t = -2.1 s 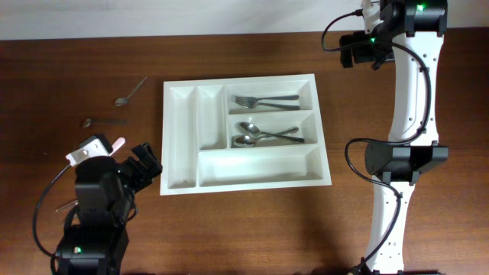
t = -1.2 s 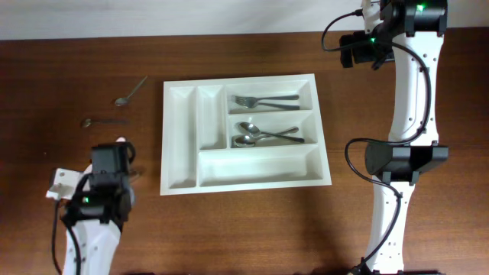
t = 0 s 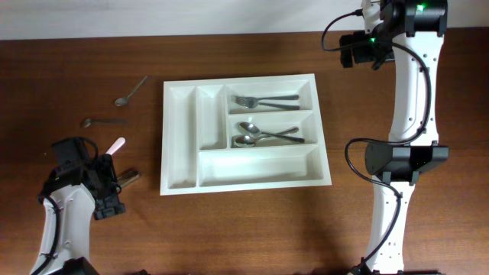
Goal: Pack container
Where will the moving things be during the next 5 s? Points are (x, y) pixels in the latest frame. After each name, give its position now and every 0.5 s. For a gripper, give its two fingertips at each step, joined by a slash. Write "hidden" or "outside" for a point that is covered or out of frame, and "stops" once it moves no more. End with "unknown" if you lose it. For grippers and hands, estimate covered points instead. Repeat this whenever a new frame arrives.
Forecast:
metal tongs: (100, 192) (100, 192) (100, 192) (101, 193) (103, 198) (105, 204) (114, 182) (126, 148) (137, 113) hidden hidden
robot's left gripper: (117, 205)/(108, 170) (119, 209)/(104, 176) (121, 216)/(108, 185) (121, 215)/(109, 183) (126, 217)/(117, 196) (121, 207)/(121, 206) (108, 198)/(107, 195) (84, 169)/(84, 165) (137, 129)/(139, 126) (209, 117)/(213, 118) (243, 143)/(245, 146)

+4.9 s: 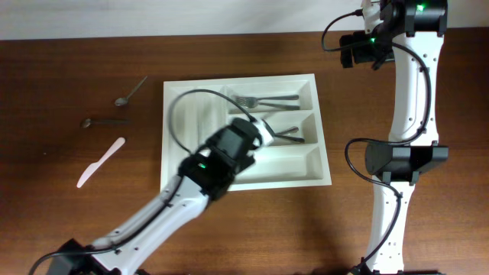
metal tongs: hidden (255, 157) (258, 164) (258, 169) stops
robot's left gripper: (235, 134)/(237, 137) (243, 155)/(244, 159) (245, 163)/(246, 167) (247, 168)/(247, 172) (246, 151)/(250, 182) (249, 114)/(259, 143) (164, 79)/(197, 87) (118, 133)/(155, 123) (124, 152)/(156, 137) (87, 182)/(96, 148) (88, 174)/(107, 148)

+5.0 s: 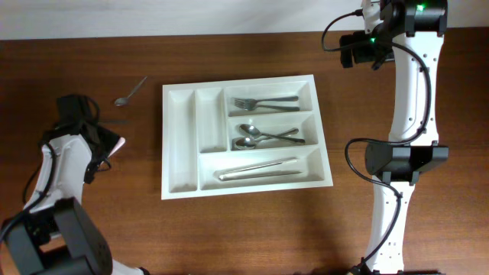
pink plastic knife: (101, 162) (101, 162) (101, 162) (101, 162) (101, 162) (102, 162) (108, 162) (114, 162) (115, 160) (113, 158) (111, 156)
robot's left gripper: (88, 174)/(107, 148) (89, 181)/(118, 169) (82, 151)/(112, 141) (96, 160)/(125, 153) (99, 162)/(126, 158) (99, 150)/(126, 148) (105, 155)/(126, 153) (116, 156)/(123, 155) (118, 156)/(120, 156) (117, 157)/(120, 156) (112, 152)/(116, 151)

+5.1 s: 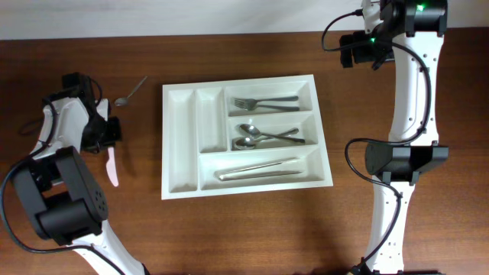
pink plastic knife: (111, 155) (119, 135) (149, 112) (178, 103) (199, 104) (205, 116) (209, 122) (214, 125) stops
robot's left gripper: (110, 147)/(113, 146) (115, 129)/(118, 128) (154, 93)/(157, 92) (191, 82)/(194, 82) (205, 86)/(208, 86) (204, 108)/(208, 107) (209, 112)/(209, 112) (198, 105)/(215, 103) (128, 84)/(160, 70) (102, 104)/(129, 81) (108, 134)/(120, 105)

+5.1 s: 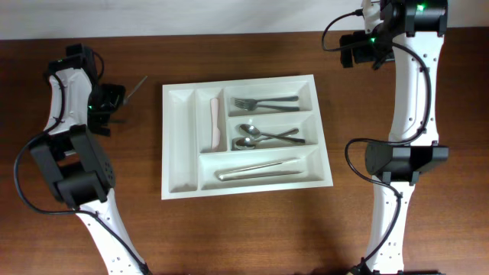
small metal spoon: (102, 122) (103, 125) (103, 132) (102, 134) (102, 134) (99, 134) stops
robot's left gripper: (110, 135)/(121, 106) (102, 141)/(111, 111) (93, 139)/(96, 125) (98, 136)/(99, 130) (95, 144)/(100, 125) (80, 150)/(84, 132) (81, 143)/(83, 136) (82, 140)/(82, 140) (80, 149)/(84, 130) (78, 145)/(82, 125) (78, 139)/(81, 129)

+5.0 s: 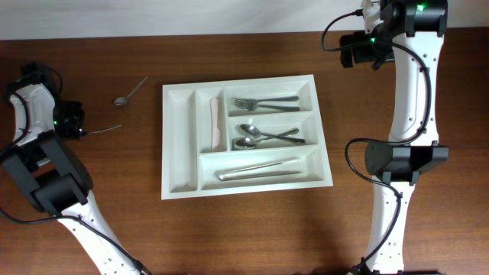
small metal spoon: (97, 131) (95, 126) (93, 121) (93, 121) (94, 122) (96, 122) (98, 121) (101, 119) hidden hidden (109, 78)
robot's left gripper: (78, 139)/(81, 129) (79, 134)/(79, 134) (77, 144)/(82, 123) (71, 140)/(76, 118) (75, 142)/(79, 124) (78, 135)/(79, 130) (80, 132)/(80, 132) (87, 128)/(88, 127) (84, 119)/(85, 118) (82, 84)/(82, 84) (133, 83)/(134, 83)

